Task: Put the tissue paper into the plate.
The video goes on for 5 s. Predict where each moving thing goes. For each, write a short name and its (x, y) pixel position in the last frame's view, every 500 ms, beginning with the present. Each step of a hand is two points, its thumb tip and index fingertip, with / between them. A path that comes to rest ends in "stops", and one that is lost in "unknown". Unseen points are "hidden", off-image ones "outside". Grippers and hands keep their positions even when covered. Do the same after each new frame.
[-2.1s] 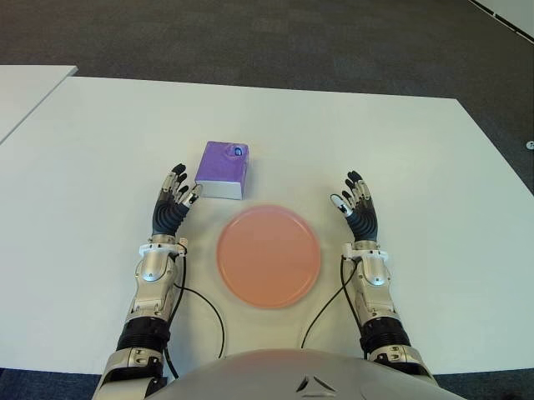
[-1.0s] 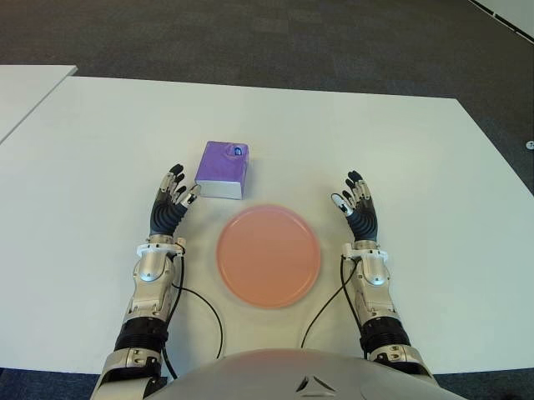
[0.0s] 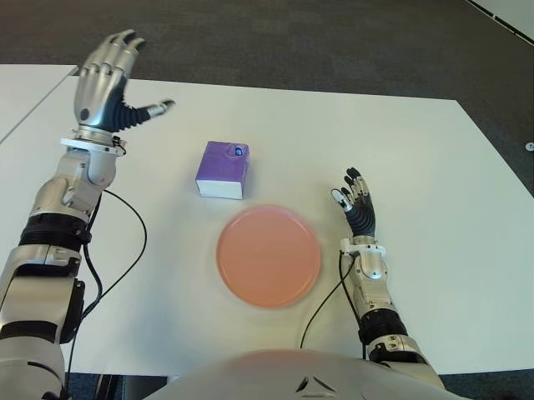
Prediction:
left robot hand: (174, 102)/(144, 41) (190, 130)/(176, 75) (207, 158)/(209, 109) (211, 175)/(217, 130) (216, 174)/(221, 132) (222, 172)/(226, 130) (225, 171)/(229, 128) (227, 172)/(232, 128) (227, 181)/(236, 138) (226, 190)/(238, 147) (228, 193)/(242, 148)

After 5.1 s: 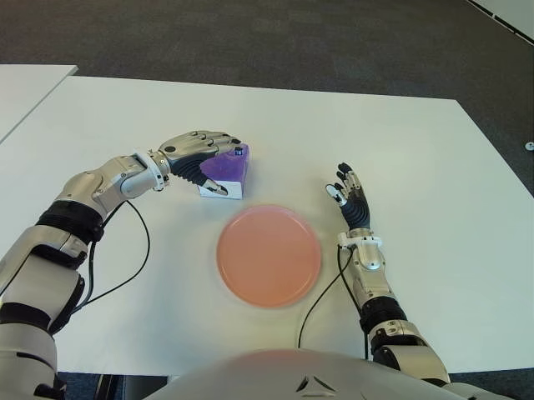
left robot hand: (228, 193)/(243, 148) (224, 187)/(235, 143) (225, 176)/(231, 129) (225, 167)/(230, 119) (225, 165)/(230, 117) (229, 171)/(237, 126) (231, 175)/(240, 133) (231, 176)/(240, 137) (233, 181)/(238, 146) (235, 183)/(238, 146) (237, 183)/(239, 142)

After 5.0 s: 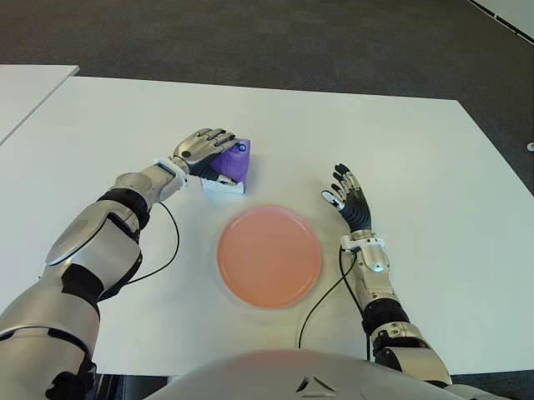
purple tissue pack: (227, 165) (227, 168) (227, 171) (221, 180) (221, 185) (219, 184) (219, 182) (219, 182) (218, 185) (217, 193) (218, 195)
left robot hand: (237, 183)/(239, 142) (236, 186)/(242, 146) (235, 191)/(245, 153) (226, 199)/(239, 160) (225, 202)/(238, 164) (225, 201)/(236, 162) (226, 201)/(234, 161) (226, 201)/(234, 161) (222, 205)/(235, 165) (217, 216)/(236, 174) (215, 220)/(239, 178)
right robot hand: (323, 193)/(336, 166) (324, 195)/(337, 168) (325, 197)/(339, 170) (325, 198)/(337, 171) (325, 198)/(337, 171) (325, 198)/(337, 171) (327, 199)/(339, 172) (332, 202)/(343, 176) (333, 203)/(345, 177) stops

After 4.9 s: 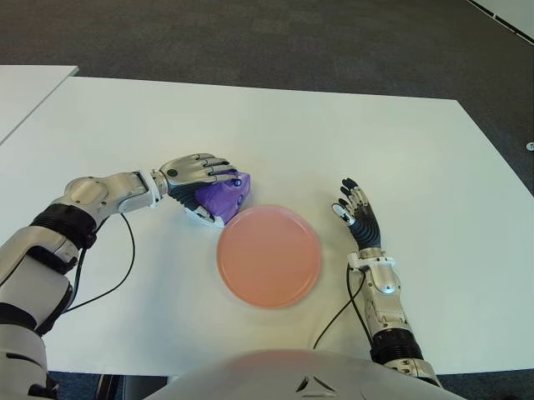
purple tissue pack: (218, 195) (219, 195) (220, 193) (221, 191) (221, 191) (221, 190) (222, 186) (224, 185) stops
left robot hand: (214, 220)/(239, 177) (217, 221)/(240, 178) (219, 218)/(243, 177) (220, 217)/(243, 177) (220, 216)/(243, 177) (220, 215)/(243, 176) (221, 213)/(243, 174) (222, 212)/(244, 172) (225, 211)/(244, 171) (226, 210)/(244, 170) (228, 207)/(243, 168)
right robot hand: (333, 206)/(344, 180) (333, 207)/(343, 183) (332, 209)/(343, 185) (333, 212)/(342, 187) (334, 215)/(342, 189) (335, 218)/(343, 192) (335, 219)/(343, 193) (335, 221)/(343, 195) stops

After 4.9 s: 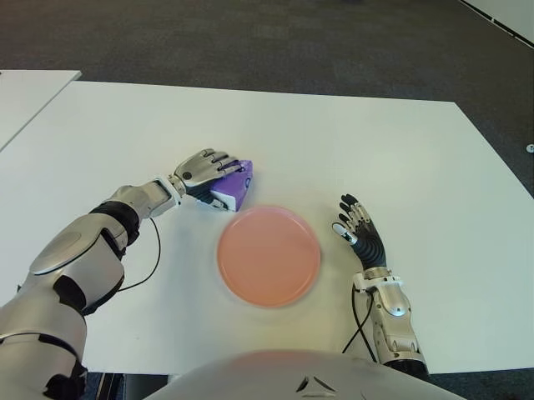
purple tissue pack: (225, 182) (224, 182) (225, 181) (225, 180) (225, 179) (221, 174) (213, 153) (224, 126) (244, 156) (264, 202) (264, 239)
left robot hand: (228, 208)/(244, 168) (231, 204)/(241, 166) (235, 202)/(241, 164) (237, 200)/(240, 163) (237, 199)/(239, 161) (235, 190)/(233, 155) (230, 163)/(222, 129) (243, 138)/(231, 97) (259, 174)/(256, 129) (275, 225)/(284, 177) (272, 262)/(295, 219)
right robot hand: (333, 224)/(342, 197) (332, 225)/(342, 197) (331, 227)/(343, 197) (331, 227)/(344, 196) (331, 227)/(343, 195) (331, 224)/(344, 192) (333, 221)/(347, 189) stops

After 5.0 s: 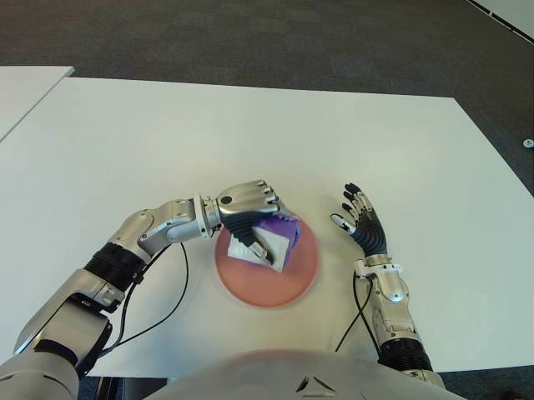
purple tissue pack: (264, 239) (265, 251) (266, 253) (266, 257) (266, 264) (265, 270) (265, 262) (264, 248) (264, 241) stops
left robot hand: (272, 262)/(295, 219) (270, 276)/(293, 232) (270, 279)/(293, 235) (271, 283)/(296, 236) (271, 289)/(301, 236) (272, 295)/(305, 236) (272, 285)/(303, 227) (274, 268)/(300, 212) (255, 191)/(271, 123) (240, 162)/(257, 102) (219, 131)/(238, 82)
right robot hand: (331, 216)/(346, 186) (332, 216)/(346, 186) (333, 214)/(347, 185) (332, 213)/(347, 184) (331, 213)/(346, 184) (330, 213)/(345, 183) (330, 212)/(345, 182) (331, 212)/(345, 182) (334, 208)/(345, 180) (334, 205)/(345, 180) (334, 202)/(344, 178)

